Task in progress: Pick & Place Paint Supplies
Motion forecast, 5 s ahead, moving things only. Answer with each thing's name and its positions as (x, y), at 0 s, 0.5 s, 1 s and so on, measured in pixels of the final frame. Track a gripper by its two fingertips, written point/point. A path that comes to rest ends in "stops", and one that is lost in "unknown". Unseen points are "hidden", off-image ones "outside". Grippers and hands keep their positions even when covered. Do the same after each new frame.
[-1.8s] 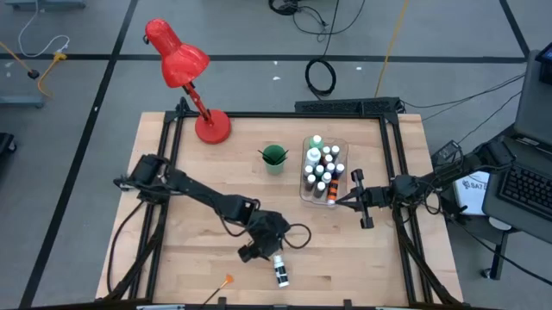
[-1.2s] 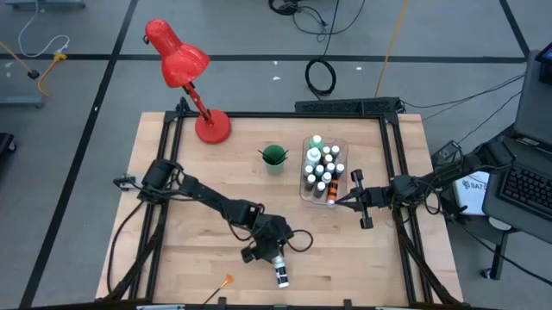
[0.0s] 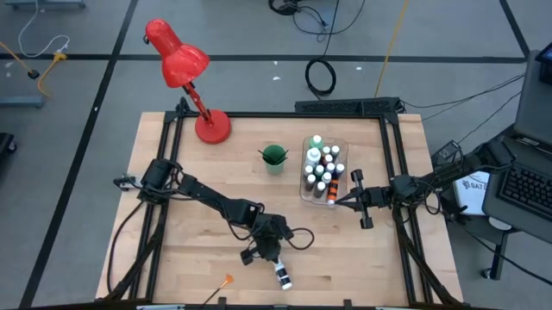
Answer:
robot's left gripper: (276, 263)/(276, 263) (279, 262)/(277, 263) (282, 256)/(272, 263) (282, 252)/(272, 262) (281, 247)/(272, 256) (259, 240)/(259, 240) (244, 220)/(244, 221) (236, 234)/(235, 235) stops
robot's right gripper: (336, 203)/(336, 203) (336, 203)/(336, 203) (336, 203)/(336, 203) (336, 203)/(336, 203) (335, 208)/(335, 208) (317, 247)/(317, 247) (301, 278)/(301, 278) (288, 270)/(288, 270) (266, 254)/(266, 254) (277, 288)/(277, 288) (281, 285)/(281, 285)

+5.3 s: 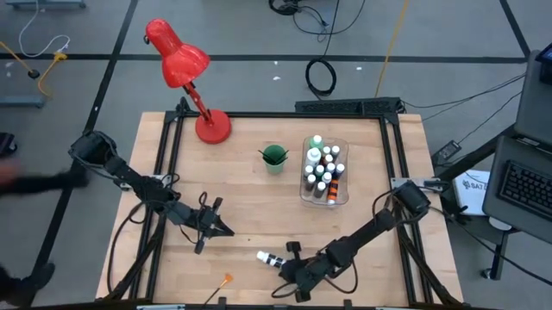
dark paint bottle with white cap: (273, 260) (271, 261) (271, 260) (271, 259) (270, 254) (272, 253) (273, 250) (274, 247) (275, 245) (277, 243) (289, 251)
robot's left gripper: (234, 236)/(233, 237) (234, 238)/(234, 239) (254, 253)/(250, 268) (261, 250)/(258, 272) (263, 246)/(262, 259) (264, 249)/(263, 254) (265, 239)/(264, 245) (267, 240)/(266, 246) (267, 240)/(266, 245) (264, 238)/(261, 253) (256, 261)/(250, 275)
robot's right gripper: (279, 276)/(279, 276) (278, 269)/(278, 269) (278, 269)/(278, 269) (277, 266)/(277, 266) (278, 269)/(278, 269) (277, 273)/(276, 270) (281, 257)/(282, 241) (277, 252)/(279, 235) (276, 247)/(276, 240) (278, 242)/(279, 235) (284, 255)/(283, 247)

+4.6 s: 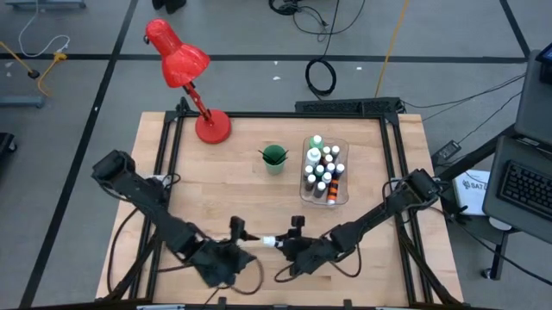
dark paint bottle with white cap: (277, 243) (294, 254) (292, 253) (292, 253) (289, 251) (277, 246) (280, 224) (302, 184) (308, 184) stops
robot's left gripper: (261, 239)/(257, 257) (257, 256)/(253, 271) (288, 248)/(279, 267) (298, 248)/(292, 265) (295, 251)/(293, 258) (274, 255)/(270, 262) (286, 209)/(283, 216) (305, 180)/(304, 186) (316, 183)/(315, 189) stops
robot's right gripper: (276, 244)/(277, 237) (290, 257)/(289, 249) (289, 258)/(288, 249) (290, 258)/(288, 249) (290, 258)/(288, 249) (306, 280)/(302, 264) (324, 257)/(325, 250) (327, 247)/(327, 246) stops

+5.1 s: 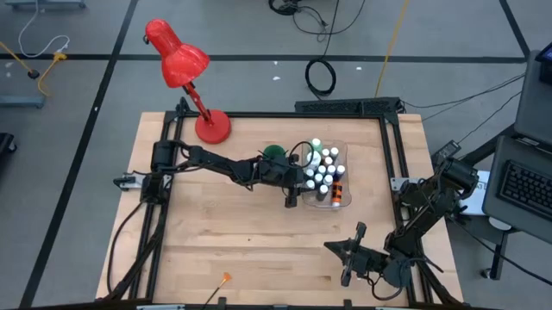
paintbrush with orange bristles: (216, 290) (216, 290) (216, 290) (216, 290) (216, 290) (216, 290) (216, 290) (216, 290) (222, 276) (229, 258) (249, 233)
robot's left gripper: (313, 182)/(313, 191) (297, 186)/(294, 198) (222, 251)/(222, 252) (203, 283)/(203, 284) (218, 243)/(218, 243) (220, 217)/(220, 218) (223, 217)/(222, 218) (223, 217)/(222, 218) (223, 216)/(222, 217) (223, 217)/(222, 218) (226, 220)/(225, 221)
robot's right gripper: (326, 244)/(326, 244) (325, 244)/(325, 243) (315, 253)/(315, 253) (295, 246)/(295, 246) (257, 267)/(254, 262) (239, 280)/(233, 271) (230, 280)/(224, 271) (232, 280)/(226, 273) (229, 273)/(229, 273) (244, 255)/(244, 255) (269, 229)/(269, 229)

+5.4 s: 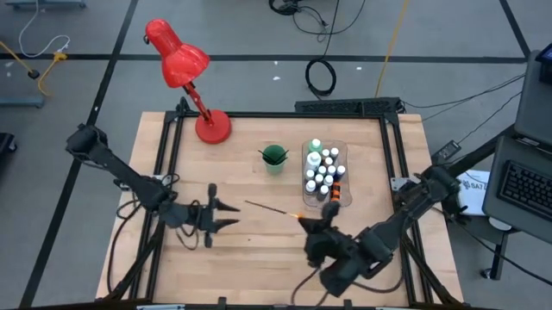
paintbrush with orange bristles: (273, 209) (285, 238) (285, 234) (285, 236) (283, 238) (257, 197) (267, 175) (274, 158) stops
robot's left gripper: (240, 212)/(239, 221) (261, 197)/(258, 218) (268, 225)/(261, 245) (285, 239)/(279, 253) (281, 247)/(280, 248) (273, 197)/(273, 197) (282, 154)/(282, 154) (282, 154)/(283, 159) (253, 164)/(252, 177) (223, 183)/(222, 184) (210, 170)/(210, 170)
robot's right gripper: (300, 216)/(300, 216) (316, 226)/(316, 226) (313, 222)/(313, 222) (312, 224)/(312, 224) (312, 226)/(312, 226) (314, 245)/(313, 242) (312, 253)/(311, 249) (312, 253)/(311, 249) (323, 215)/(323, 214) (331, 174)/(331, 174) (346, 167)/(346, 167)

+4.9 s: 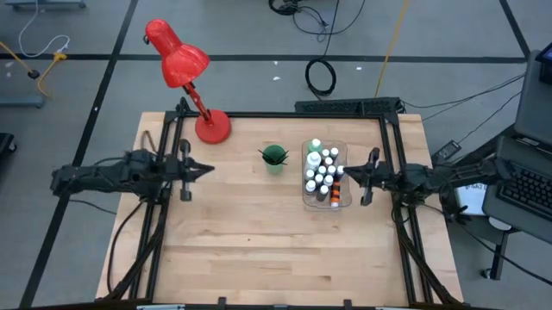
robot's left gripper: (215, 168)/(215, 168) (216, 180)/(216, 180) stops

